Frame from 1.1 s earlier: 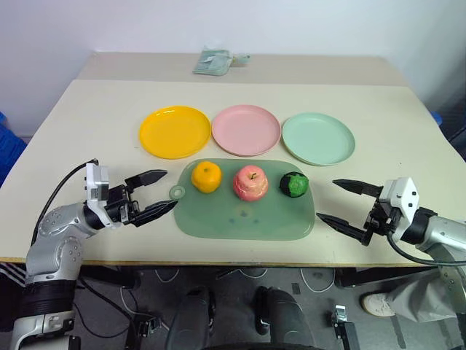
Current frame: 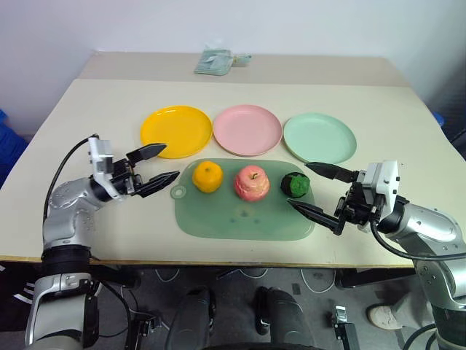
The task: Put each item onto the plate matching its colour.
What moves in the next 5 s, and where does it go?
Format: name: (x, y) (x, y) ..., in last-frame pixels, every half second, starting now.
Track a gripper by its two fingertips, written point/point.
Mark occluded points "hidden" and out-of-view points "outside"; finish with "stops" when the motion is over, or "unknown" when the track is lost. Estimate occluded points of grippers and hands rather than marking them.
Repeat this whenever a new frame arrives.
orange: (207, 176) (207, 176) (195, 163) (172, 140) (157, 127) (154, 131) (159, 131) (159, 131) (157, 131) (154, 131) (153, 132)
pink apple: (251, 183) (251, 183) (251, 183) (251, 183) (250, 183) (246, 182) (249, 182) (247, 180) (241, 154) (240, 126) (243, 137)
left gripper: (167, 145)/(180, 172) (201, 156)/(212, 181) (192, 148)/(207, 167) (164, 129)/(187, 138) (154, 119)/(180, 127) (183, 141)/(193, 166) (171, 160)/(176, 187) (169, 159)/(175, 185) (166, 148)/(178, 170) (164, 143)/(181, 162) (172, 149)/(185, 171)
right gripper: (304, 164)/(287, 200) (303, 164)/(283, 200) (300, 156)/(279, 190) (296, 143)/(274, 176) (291, 137)/(268, 170) (273, 147)/(253, 179) (248, 157)/(231, 187) (246, 160)/(231, 187) (242, 134)/(228, 155) (246, 101)/(226, 119) (266, 119)/(246, 139)

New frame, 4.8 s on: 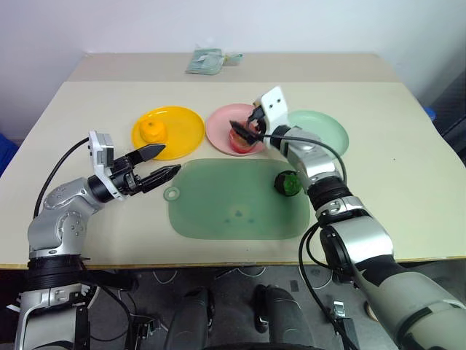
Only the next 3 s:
dark green fruit: (288, 183) (286, 183) (291, 182) (299, 163) (308, 144) (314, 138) (320, 140)
left gripper: (166, 145)/(181, 166) (181, 155)/(191, 180) (184, 154)/(192, 179) (185, 147)/(197, 170) (187, 139)/(203, 161) (185, 140)/(201, 162) (181, 152)/(191, 177)
right gripper: (251, 104)/(229, 121) (289, 141)/(272, 167) (299, 166)/(280, 187) (307, 149)/(287, 166) (314, 132)/(295, 144) (312, 134)/(292, 152) (294, 161)/(280, 192)

